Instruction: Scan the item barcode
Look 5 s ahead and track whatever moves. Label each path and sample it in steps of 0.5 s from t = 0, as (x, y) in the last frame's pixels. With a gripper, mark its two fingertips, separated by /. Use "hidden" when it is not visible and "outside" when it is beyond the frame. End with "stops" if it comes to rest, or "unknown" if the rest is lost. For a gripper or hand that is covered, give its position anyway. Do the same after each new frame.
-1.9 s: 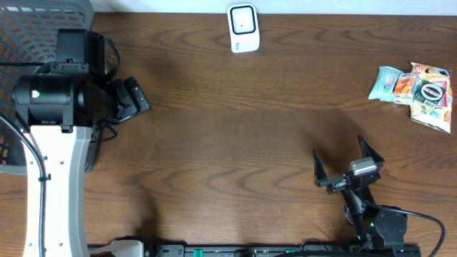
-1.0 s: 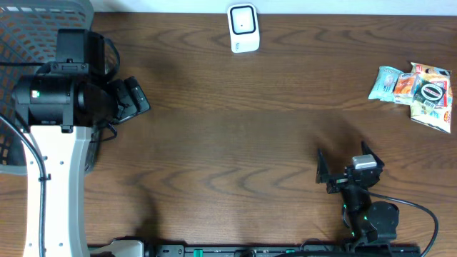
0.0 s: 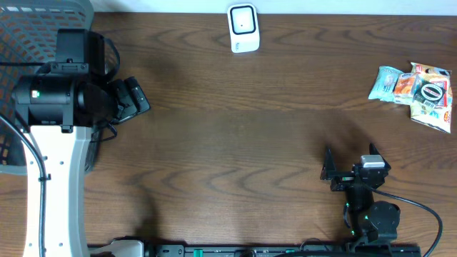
robot's left gripper: (99, 119)/(140, 101) (99, 119)/(140, 101) (99, 119)/(140, 101) (99, 119)/(140, 101) (99, 119)/(140, 101) (118, 105)/(159, 97) (137, 154)/(174, 159) (141, 151)/(178, 162) (129, 140)/(166, 146) (125, 143)/(162, 146) (128, 143)/(165, 148)

